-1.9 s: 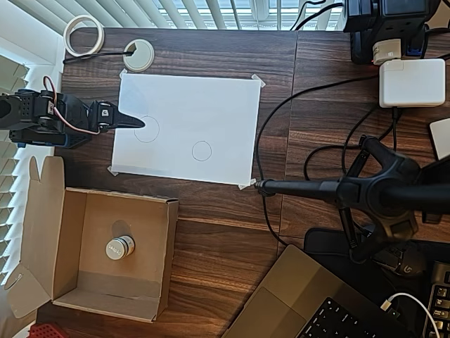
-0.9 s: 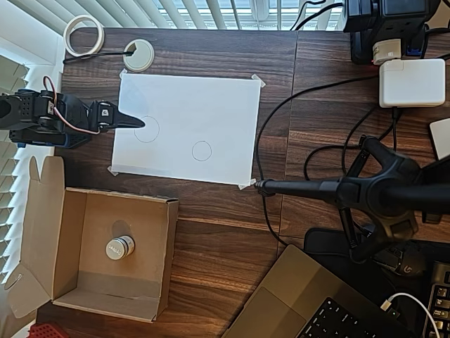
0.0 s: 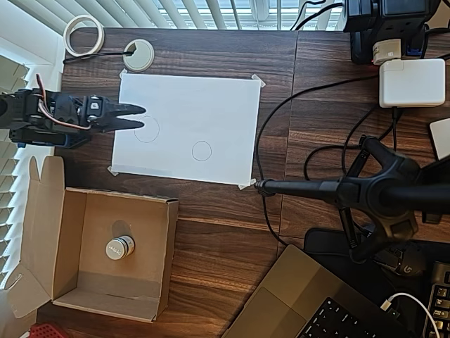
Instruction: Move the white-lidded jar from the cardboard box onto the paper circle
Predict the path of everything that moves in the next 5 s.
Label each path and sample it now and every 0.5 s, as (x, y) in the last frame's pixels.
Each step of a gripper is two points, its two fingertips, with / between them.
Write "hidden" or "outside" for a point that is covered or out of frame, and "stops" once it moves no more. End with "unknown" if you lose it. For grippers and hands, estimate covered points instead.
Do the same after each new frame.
gripper: (146, 126)/(148, 115) (129, 119)/(129, 103) (134, 187)/(147, 173) (103, 263)/(125, 252) (104, 288)/(133, 272) (115, 280)/(142, 262) (120, 273)/(146, 255) (118, 269)/(143, 250) (119, 266)/(141, 247) (119, 265)/(139, 247) (119, 263)/(134, 250)

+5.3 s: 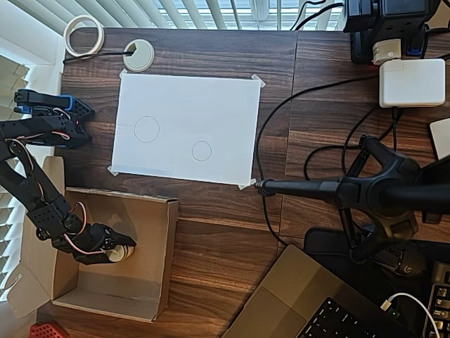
white-lidded jar: (120, 250) (121, 257) (132, 242) (174, 165) (192, 139) (197, 145) (198, 149) stops
gripper: (119, 262)/(134, 250) (118, 276)/(134, 263) (132, 267)/(149, 249) (185, 176)/(191, 155) (208, 153)/(210, 133) (207, 157)/(208, 139) (208, 161)/(209, 143) (210, 160)/(211, 143) (210, 161)/(211, 139) (202, 155)/(207, 129) (168, 141)/(171, 117)

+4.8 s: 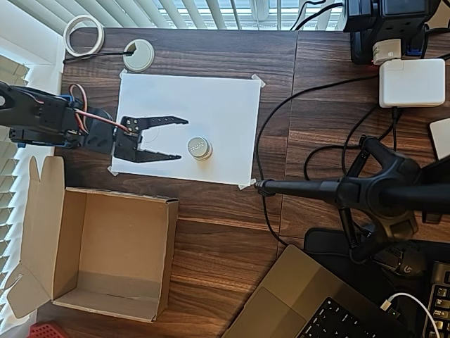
gripper: (181, 155)/(189, 127) (157, 133)/(158, 123) (140, 129)/(140, 128) stops

